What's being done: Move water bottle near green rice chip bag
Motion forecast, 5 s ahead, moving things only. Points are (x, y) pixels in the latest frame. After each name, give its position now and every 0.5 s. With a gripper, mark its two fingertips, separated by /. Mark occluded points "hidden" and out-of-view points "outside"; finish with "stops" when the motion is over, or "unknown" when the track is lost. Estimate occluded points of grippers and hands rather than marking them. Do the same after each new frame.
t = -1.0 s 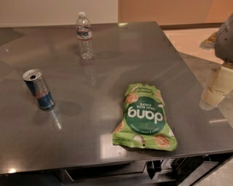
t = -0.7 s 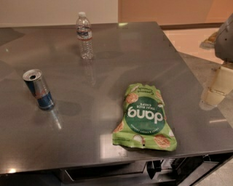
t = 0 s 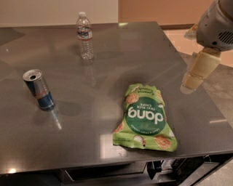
robot gripper with beige fingers: (186, 91)/(186, 36) (161, 71)/(167, 24) (138, 52)/(150, 13) (117, 42)/(130, 8) (98, 35)/(111, 7) (87, 32)/(99, 7) (78, 30)/(89, 9) (73, 31)/(83, 12) (70, 33)/(80, 15) (74, 32)/(82, 19) (79, 30)/(83, 23)

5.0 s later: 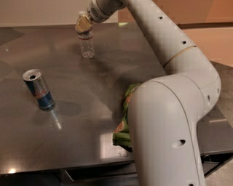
clear plastic water bottle: (86, 36) (91, 34) (96, 33) (102, 34) (107, 42) (108, 53) (108, 62) (109, 68) (110, 72) (112, 73) (113, 74)
robot gripper with beige fingers: (79, 30)/(83, 23) (85, 28)/(89, 21) (91, 26)/(95, 19) (97, 28)/(101, 20) (103, 36)/(107, 27) (104, 47)/(108, 38) (105, 57)/(108, 47) (105, 63)/(109, 53) (106, 68)/(110, 57) (107, 68)/(111, 58) (108, 69)/(112, 60)

